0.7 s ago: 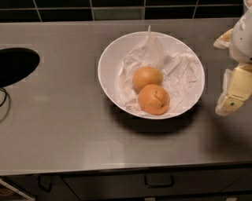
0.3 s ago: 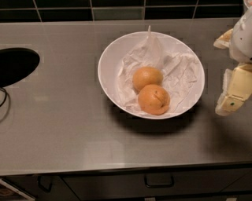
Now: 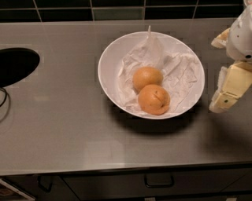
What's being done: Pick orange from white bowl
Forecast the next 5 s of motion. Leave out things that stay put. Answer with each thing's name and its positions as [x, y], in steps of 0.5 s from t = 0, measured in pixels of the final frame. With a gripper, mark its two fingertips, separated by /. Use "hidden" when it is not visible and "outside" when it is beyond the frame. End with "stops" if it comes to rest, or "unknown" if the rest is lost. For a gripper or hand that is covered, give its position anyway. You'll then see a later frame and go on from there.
cream two-finger gripper: [214, 110]/[212, 44] [188, 100]/[198, 39] [179, 97]/[193, 37] [169, 92]/[192, 38] [161, 88]/[190, 39] [154, 87]/[188, 43] [149, 90]/[185, 49] [143, 92]/[182, 54] [137, 95]/[179, 60] [134, 97]/[179, 69] [136, 99]/[178, 78]

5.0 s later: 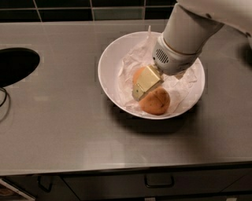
cream two-finger gripper: [136, 99]/[178, 78] [138, 100]/[177, 82] [138, 101]/[175, 85] [139, 103]/[172, 88] [139, 103]/[169, 90] [139, 104]/[168, 91] [139, 106]/[168, 92] [139, 107]/[167, 93] [140, 107]/[167, 93] [140, 107]/[166, 93] [140, 106]/[169, 92]

